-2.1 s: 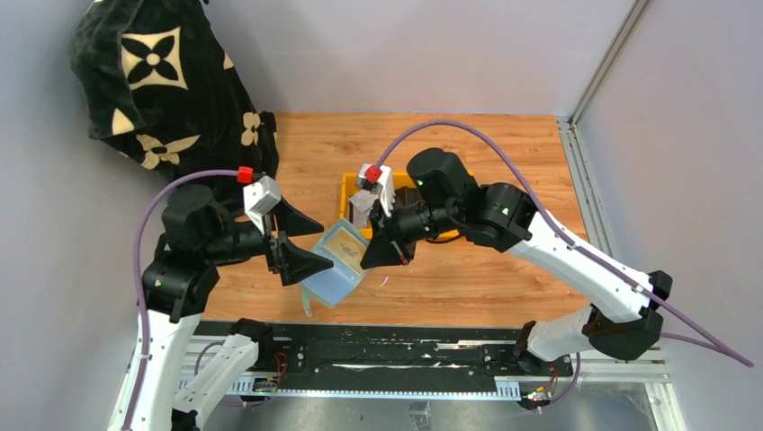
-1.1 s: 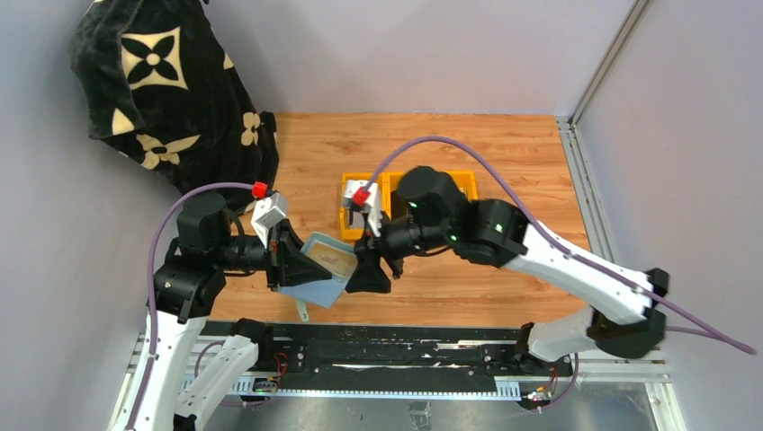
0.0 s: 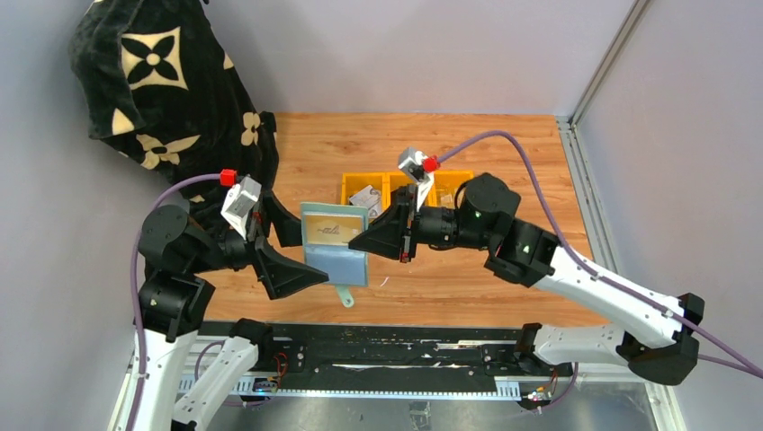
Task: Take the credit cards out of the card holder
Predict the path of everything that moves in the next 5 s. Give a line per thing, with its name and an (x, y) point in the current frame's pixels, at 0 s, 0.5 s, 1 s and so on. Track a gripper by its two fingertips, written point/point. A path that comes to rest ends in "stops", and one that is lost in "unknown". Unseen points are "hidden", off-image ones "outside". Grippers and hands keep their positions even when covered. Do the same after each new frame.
light blue card holder: (334, 244) (347, 282) (349, 279) (351, 264) (352, 262) (356, 276) (355, 270) (352, 252) stops
gold credit card: (334, 229) (335, 267) (334, 262) (336, 249) (334, 252) (337, 276) (338, 272) (339, 256) (338, 254) (338, 257) (340, 261)
robot's left gripper: (327, 236)/(329, 271) (334, 258)/(334, 277) (338, 277)/(338, 278) (340, 254)/(340, 255) (338, 254)/(338, 262) (341, 271)/(340, 276) (341, 271)/(341, 272) (340, 250)/(340, 250) (340, 248)/(340, 248) (339, 251)/(339, 255) (340, 263)/(339, 265)
robot's right gripper: (349, 242)/(349, 241) (351, 278)/(351, 278) (347, 276)/(348, 270) (363, 280)/(364, 264) (356, 257)/(356, 257) (368, 271)/(368, 271) (366, 269)/(369, 256) (375, 246)/(380, 228) (351, 262)/(355, 251) (349, 258)/(349, 258) (354, 261)/(354, 261)

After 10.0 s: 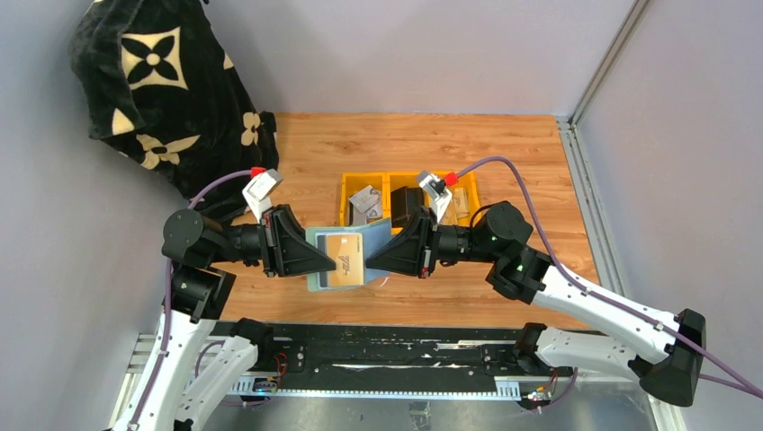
light blue card holder: (349, 256) (340, 257) (349, 256) (348, 255) (346, 255) (341, 266) (345, 265) (340, 249) (334, 233) (320, 243) (322, 262)
gold credit card: (345, 260) (343, 261) (345, 260) (343, 263) (341, 271) (341, 275) (338, 280) (329, 264) (321, 247) (308, 251) (310, 269)
robot's left gripper: (337, 261)/(336, 262) (336, 262)/(336, 264) (337, 261)/(337, 262) (339, 255)/(336, 266) (339, 265)/(336, 271) (337, 270)/(337, 270) (337, 275)/(337, 275) (352, 236)/(352, 237) (323, 245)/(323, 245) (308, 253)/(308, 253) (313, 271)/(313, 272)
robot's right gripper: (367, 260)/(367, 260) (362, 267)/(361, 261) (362, 263)/(361, 257) (351, 258)/(351, 258) (350, 249)/(350, 249) (360, 260)/(360, 249) (361, 253)/(360, 214) (365, 253)/(366, 213) (376, 256)/(379, 216) (355, 245)/(364, 208) (333, 265)/(334, 227)

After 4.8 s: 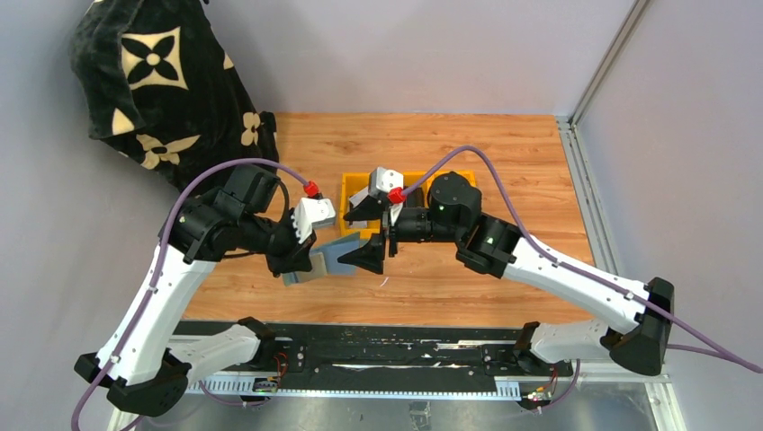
light blue card holder: (322, 260) (322, 268) (324, 275) (333, 276) (339, 273) (343, 281) (350, 261) (349, 245) (348, 247) stops
gold credit card: (310, 267) (311, 275) (312, 279) (318, 284) (326, 276) (333, 287) (336, 265) (341, 247) (342, 252) stops
robot's left gripper: (312, 266)/(312, 267) (313, 275)/(313, 275) (312, 279)/(312, 281) (321, 275)/(321, 304) (332, 273)/(332, 287) (334, 293)/(333, 296) (337, 271)/(337, 271) (343, 253)/(343, 254) (345, 259)/(345, 260) stops
robot's right gripper: (338, 257)/(343, 219) (331, 276)/(327, 239) (331, 267)/(331, 267) (342, 266)/(342, 266) (352, 265)/(352, 265) (360, 272)/(360, 272) (369, 263)/(369, 235) (356, 263)/(358, 245) (356, 265)/(357, 252) (362, 254)/(362, 242) (356, 250)/(356, 250)

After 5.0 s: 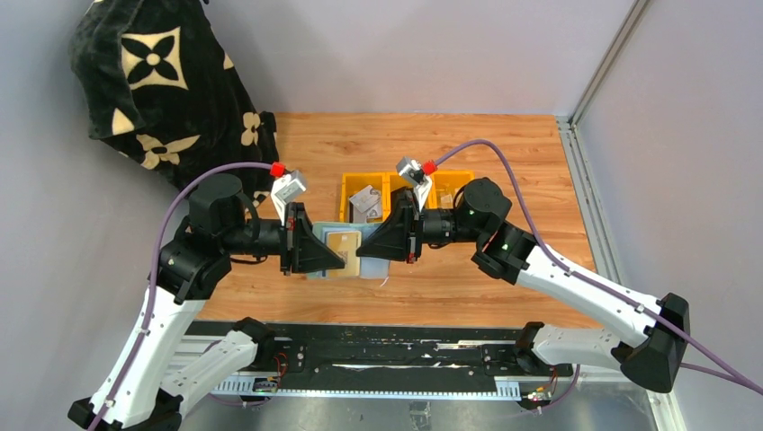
gold credit card: (342, 255) (348, 261) (357, 263) (362, 262) (381, 242) (418, 214) (457, 202) (457, 206) (457, 206) hidden hidden
robot's left gripper: (346, 261)/(346, 261) (350, 268)/(349, 275) (349, 272)/(349, 274) (349, 269)/(348, 271) (347, 263)/(347, 265) (341, 250)/(342, 252) (338, 254)/(339, 256) (338, 267)/(338, 269) (338, 271)/(339, 274) (338, 276)/(338, 279) (335, 277)/(335, 280)
robot's right gripper: (356, 250)/(356, 250) (362, 256)/(362, 256) (371, 257)/(371, 257) (376, 258)/(376, 257) (367, 252)/(367, 252) (410, 222)/(410, 222) (459, 195)/(459, 195) (451, 202)/(451, 202) (436, 177)/(459, 176) (372, 243)/(371, 211) (358, 272)/(357, 259)

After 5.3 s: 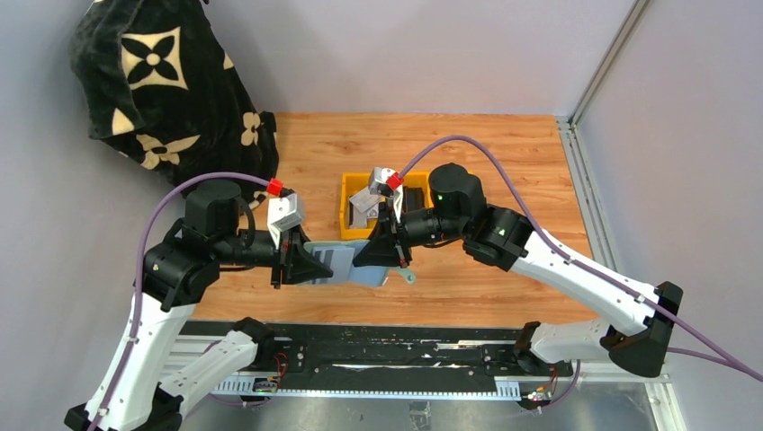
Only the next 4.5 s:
light blue card holder: (346, 263) (348, 259) (348, 259) (350, 260) (352, 260) (348, 248) (325, 242) (317, 240) (321, 243) (322, 257)
robot's left gripper: (333, 269)/(334, 272) (328, 268)/(329, 276) (327, 271)/(327, 273) (327, 264)/(328, 280) (326, 272)/(326, 281) (323, 250)/(328, 286) (322, 232)/(335, 265) (321, 229)/(335, 258) (314, 236)/(324, 263) (312, 247)/(319, 275)
robot's right gripper: (354, 259)/(354, 259) (356, 252)/(356, 252) (357, 255)/(357, 254) (357, 255)/(357, 255) (357, 256)/(357, 256) (351, 241)/(352, 240) (334, 233)/(334, 233) (329, 231)/(329, 231) (335, 236)/(335, 235) (330, 251)/(330, 251)

